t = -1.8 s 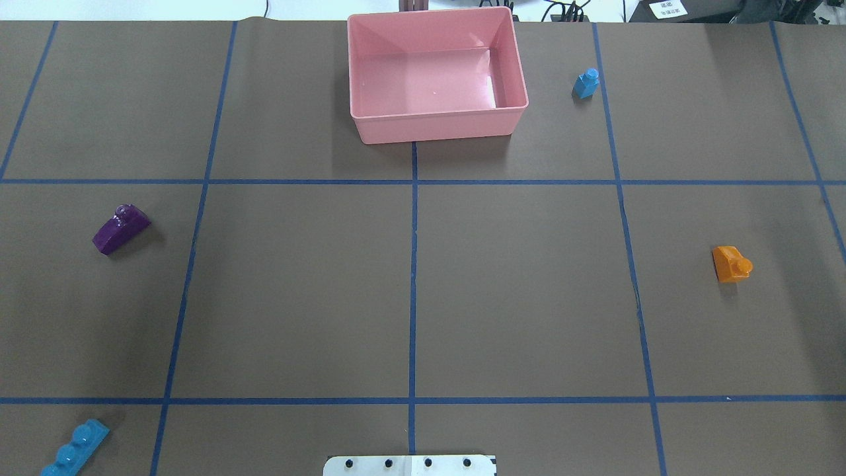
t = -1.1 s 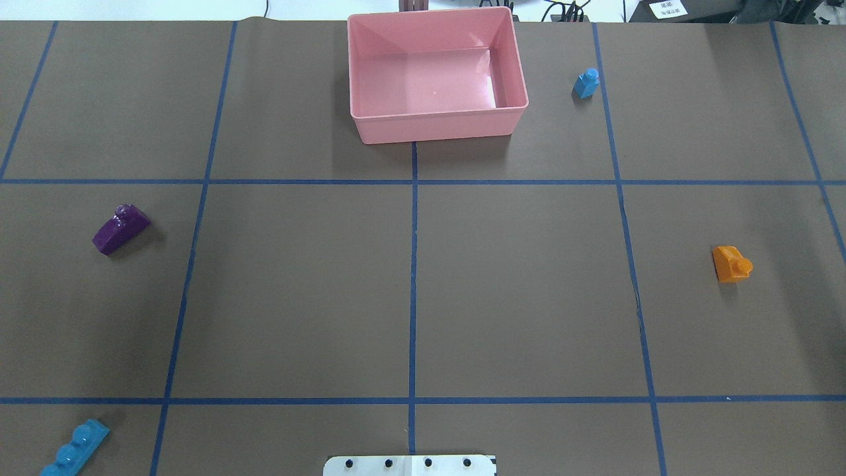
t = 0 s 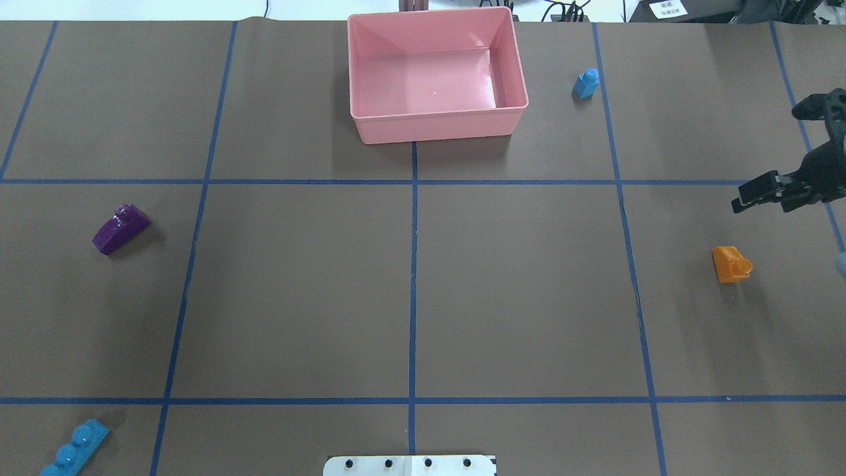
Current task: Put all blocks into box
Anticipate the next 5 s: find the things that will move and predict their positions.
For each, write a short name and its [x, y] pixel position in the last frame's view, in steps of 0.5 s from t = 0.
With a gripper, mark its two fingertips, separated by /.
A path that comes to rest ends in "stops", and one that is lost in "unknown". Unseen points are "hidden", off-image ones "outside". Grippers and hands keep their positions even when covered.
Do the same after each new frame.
orange block: [731, 263] [732, 264] [732, 264] [734, 246] [737, 223] [666, 143] [583, 54] [536, 48] [491, 49] [452, 53] [444, 69]
robot's left gripper: outside outside outside outside outside/[16, 144] [29, 171]/[79, 183] [82, 196]/[128, 217] [88, 202]/[131, 224] [90, 204]/[132, 226] [94, 204]/[136, 225] [104, 204]/[144, 224]
robot's right gripper: [716, 217]/[762, 217] [701, 251]/[747, 250] [708, 260]/[745, 260] [720, 255]/[737, 256] [720, 214]/[739, 217] [668, 123]/[689, 129] [573, 42]/[594, 51] [500, 31]/[518, 39] [459, 41]/[476, 46] [442, 45]/[458, 49] [439, 13]/[480, 25]

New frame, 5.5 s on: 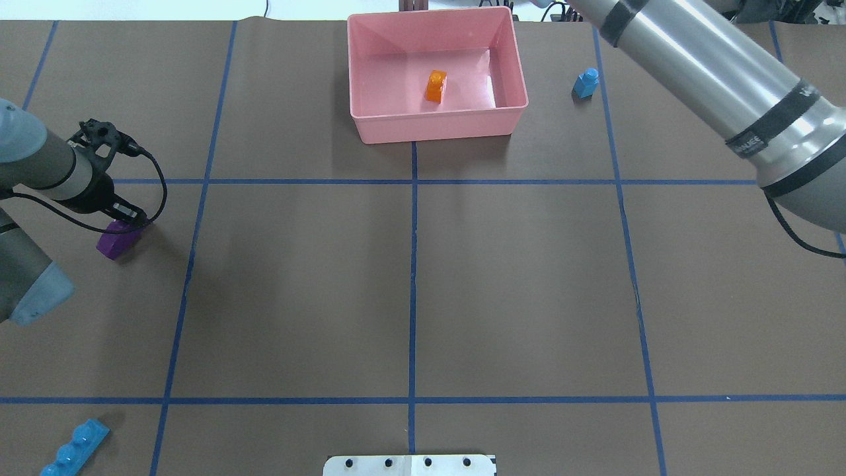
purple block: [122, 235] [123, 232] [125, 191] [171, 110] [230, 62] [254, 63] [322, 61] [385, 64] [397, 95] stops
small blue block: [586, 83] [586, 83] [586, 83] [586, 83] [586, 83] [586, 82] [598, 57] [603, 31] [552, 8] [506, 17] [468, 47]
robot's left gripper: [122, 214]/[144, 226] [125, 220]/[140, 227] [123, 167]/[141, 172] [165, 88]/[186, 90] [223, 38]/[246, 37] [274, 43]/[295, 41] [340, 37]/[359, 34] [376, 49]/[393, 46] [382, 56]/[416, 46] [318, 51]/[368, 36] [194, 111]/[248, 105]
robot's right gripper: outside outside [605, 34]/[655, 30] [587, 72]/[632, 64] [578, 77]/[620, 69] [577, 89]/[610, 82] [590, 84]/[605, 81] [594, 39]/[611, 38] [542, 9]/[561, 10] [482, 31]/[500, 31] [453, 49]/[481, 49]

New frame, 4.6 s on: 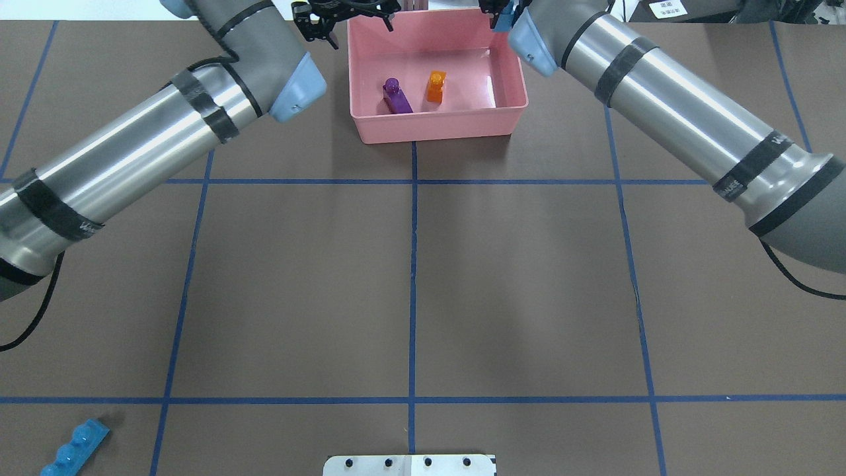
small blue block: [504, 19] [467, 51] [463, 82] stops
long blue block: [74, 451] [74, 451] [74, 451] [74, 451] [74, 451] [74, 451] [74, 451] [74, 451] [74, 453] [75, 459] [99, 426]
robot's left gripper: [306, 55]/[356, 41] [181, 121]/[235, 115] [96, 228]/[154, 226] [67, 338]/[129, 338] [21, 405]/[81, 410] [35, 434]/[92, 441] [38, 443]/[94, 451] [44, 451]/[99, 460] [55, 461]/[94, 469] outside [87, 448]/[107, 452]
robot's right gripper: [478, 33]/[496, 33] [450, 50]/[483, 49] [450, 21]/[498, 25] [492, 25]/[548, 27] [611, 104]/[670, 98] [692, 168]/[753, 159] [741, 201]/[803, 190] [792, 221]/outside [814, 235]/outside [836, 244]/outside outside

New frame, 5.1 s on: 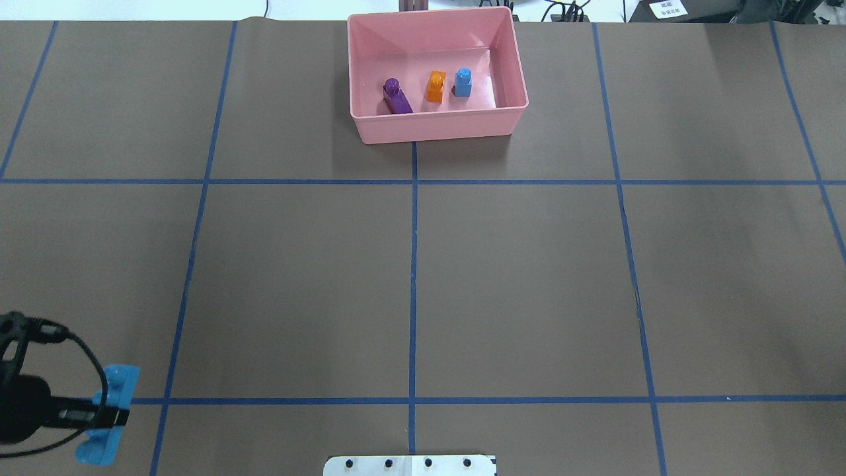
small blue block: [463, 82] [463, 82] [463, 82] [463, 82] [463, 82] [463, 82] [463, 82] [463, 82] [477, 79] stops
long blue block: [107, 414] [191, 276] [261, 183] [322, 107] [359, 73] [359, 69] [374, 54] [408, 62] [416, 90] [416, 98] [416, 98]
robot's left gripper: [102, 423]/[121, 427] [189, 282]/[207, 281] [257, 176]/[276, 172] [319, 99]/[339, 93] [357, 68]/[376, 61] [358, 66]/[377, 59] [360, 48]/[377, 41] [403, 58]/[420, 49] [404, 83]/[447, 61] [389, 91]/[434, 68] [261, 93]/[315, 78]

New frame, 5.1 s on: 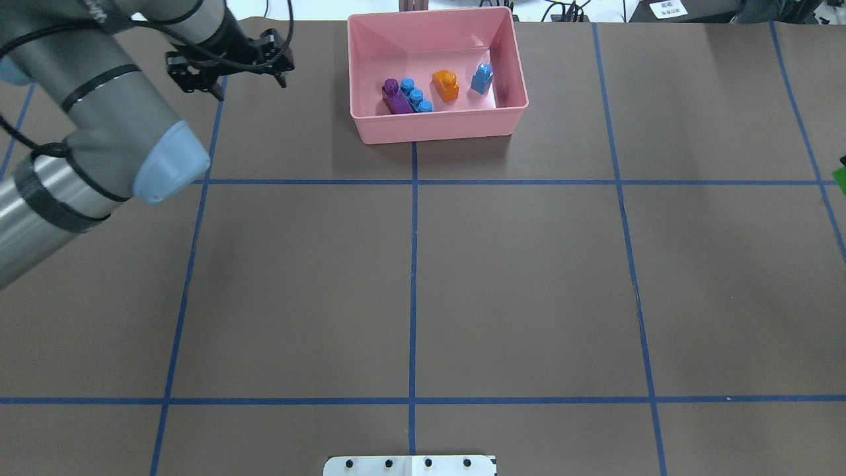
green block: [842, 178] [659, 93] hidden hidden hidden [478, 107] stops
robot's left gripper: [225, 97]/[281, 86] [69, 117]/[134, 120] [6, 137]/[73, 147] outside/[54, 161] outside/[43, 156] outside/[8, 139] outside outside outside outside outside
robot's right gripper: [844, 166]/outside [625, 66]/[646, 65] [476, 33]/[495, 34] [453, 52]/[470, 50] [445, 46]/[481, 41] [535, 49]/[585, 35] [710, 129]/[762, 112] [826, 193]/outside outside outside outside

